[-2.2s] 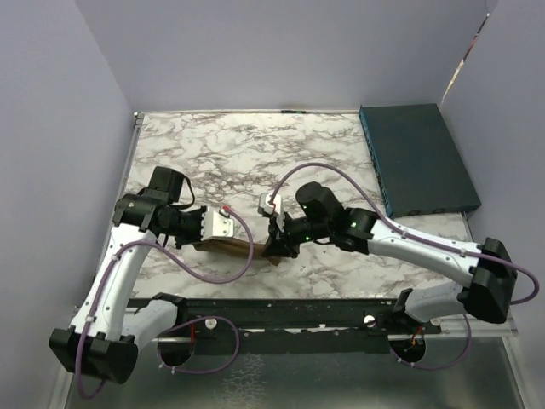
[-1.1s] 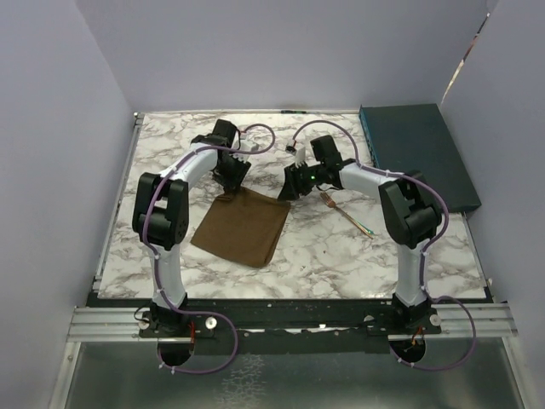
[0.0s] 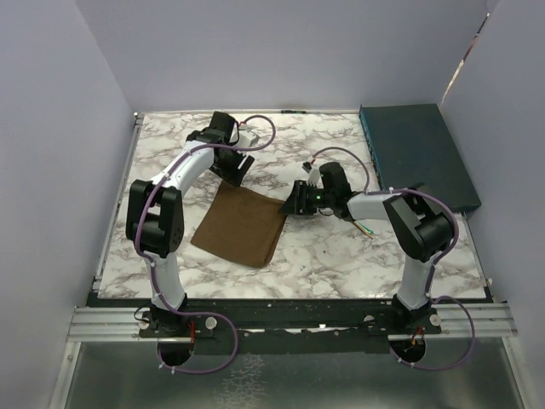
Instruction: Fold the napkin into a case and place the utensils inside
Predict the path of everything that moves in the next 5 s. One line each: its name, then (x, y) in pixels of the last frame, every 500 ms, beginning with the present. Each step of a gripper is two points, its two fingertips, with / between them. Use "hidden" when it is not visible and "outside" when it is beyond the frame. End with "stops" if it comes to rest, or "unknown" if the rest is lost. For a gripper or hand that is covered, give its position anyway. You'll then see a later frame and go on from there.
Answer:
robot's left gripper: (224, 175)/(239, 186) (216, 173)/(228, 182) (210, 166)/(222, 175) (208, 166)/(221, 174) (260, 175)/(270, 188) (279, 204)/(286, 212) (282, 210)/(288, 217) (285, 211)/(285, 211) (285, 206)/(285, 207) (286, 204)/(287, 204) (289, 202)/(289, 202)
robot's right gripper: (279, 211)/(286, 212) (281, 204)/(286, 204) (282, 202)/(288, 202) (276, 226)/(284, 225) (289, 235)/(289, 235) (294, 234)/(294, 234) (295, 237)/(295, 237) (287, 240)/(287, 240) (270, 247)/(270, 247) (273, 250)/(273, 250) (280, 243)/(280, 243)

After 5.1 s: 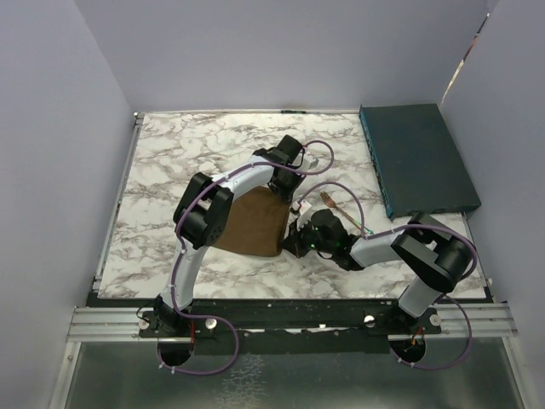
robot's left gripper: (289, 202)/(289, 202) (293, 196)/(293, 196) (293, 197)/(293, 198) (293, 198)/(293, 198) (292, 197)/(293, 198) (293, 196)/(295, 197) (293, 195)/(295, 196) (290, 190)/(298, 195) (265, 147)/(288, 157) (245, 124)/(270, 136) (259, 151)/(279, 166)
robot's right gripper: (280, 244)/(280, 244) (280, 246)/(280, 246) (286, 241)/(286, 241) (267, 231)/(267, 231) (284, 254)/(284, 254) (282, 255)/(282, 255) (281, 245)/(281, 245) (284, 247)/(284, 247) (284, 248)/(284, 248) (282, 236)/(283, 234) (304, 197)/(327, 178)

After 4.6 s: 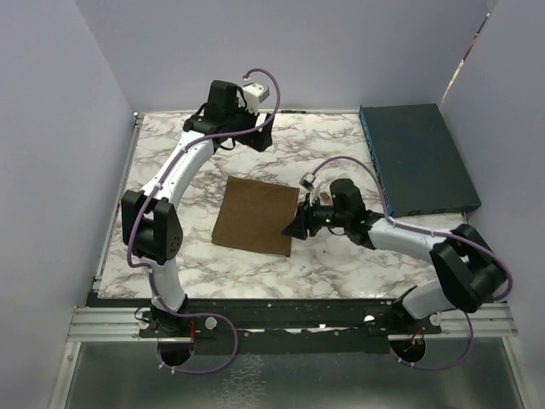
robot's left gripper: (247, 129)/(270, 142) (268, 165)/(286, 181) (279, 192)/(291, 207) (276, 201)/(286, 213) (275, 200)/(284, 211) (275, 201)/(283, 210) (275, 201)/(282, 210) (275, 201)/(281, 210) (275, 202)/(281, 210) (275, 202)/(281, 209) (265, 192)/(278, 207)
robot's right gripper: (282, 231)/(287, 225) (305, 206)/(327, 184) (305, 245)/(310, 215) (296, 256)/(293, 228) (284, 252)/(281, 230) (284, 248)/(284, 245) (281, 243)/(281, 243) (281, 228)/(281, 228) (286, 226)/(286, 226) (296, 228)/(296, 228) (295, 226)/(295, 226)

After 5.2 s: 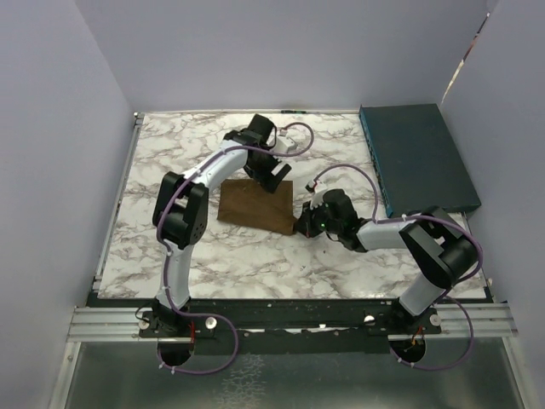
robot's left gripper: (258, 176)/(274, 192) (226, 196)/(238, 215) (221, 221)/(225, 240) (224, 224)/(226, 230) (227, 218)/(227, 218) (225, 220)/(225, 221) (225, 217)/(226, 217) (231, 208)/(231, 208) (229, 207)/(229, 207) (229, 204)/(229, 204) (228, 200)/(228, 200)
robot's right gripper: (294, 225)/(294, 225) (291, 222)/(292, 221) (292, 222)/(292, 222) (293, 223)/(293, 222) (290, 223)/(299, 220) (292, 204)/(302, 199) (267, 195)/(270, 194) (265, 204)/(272, 199) (277, 221)/(282, 211) (280, 224)/(283, 219) (281, 217)/(281, 217)

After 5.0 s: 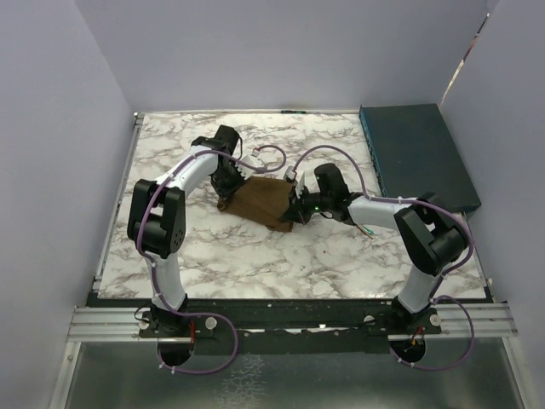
robot's left gripper: (228, 200)/(228, 201) (227, 200)/(228, 201) (229, 198)/(229, 199) (226, 197)/(227, 198) (223, 193)/(224, 194) (227, 190)/(227, 191) (223, 193)/(224, 194) (221, 191)/(225, 194) (221, 174)/(229, 179) (235, 189)/(241, 192) (240, 197)/(244, 200)
robot's right gripper: (281, 217)/(281, 217) (274, 213)/(278, 204) (272, 218)/(274, 212) (273, 214)/(273, 214) (275, 212)/(275, 212) (276, 211)/(276, 211) (278, 210)/(280, 208) (275, 188)/(278, 185) (277, 192)/(278, 191) (279, 184)/(282, 182) (280, 221)/(280, 221)

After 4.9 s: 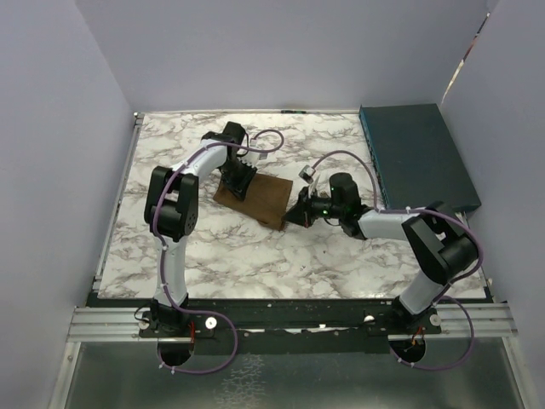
brown cloth napkin: (255, 198) (255, 198) (255, 198) (255, 198) (255, 198) (255, 198) (268, 210) (268, 218) stops
robot's left gripper: (240, 197)/(244, 199) (241, 198)/(244, 200) (241, 199)/(243, 200) (241, 199)/(243, 200) (241, 198)/(244, 200) (241, 184)/(249, 189) (230, 212)/(235, 216) (241, 185)/(247, 188) (221, 202)/(228, 210) (234, 229)/(237, 242) (234, 228)/(236, 246)
robot's right gripper: (281, 218)/(281, 218) (274, 223)/(274, 223) (280, 221)/(280, 221) (280, 221)/(281, 220) (273, 181)/(276, 180) (279, 189)/(280, 188) (288, 210)/(288, 210) (278, 244)/(279, 243) (268, 230)/(269, 229) (271, 241)/(272, 240) (270, 244)/(271, 243)

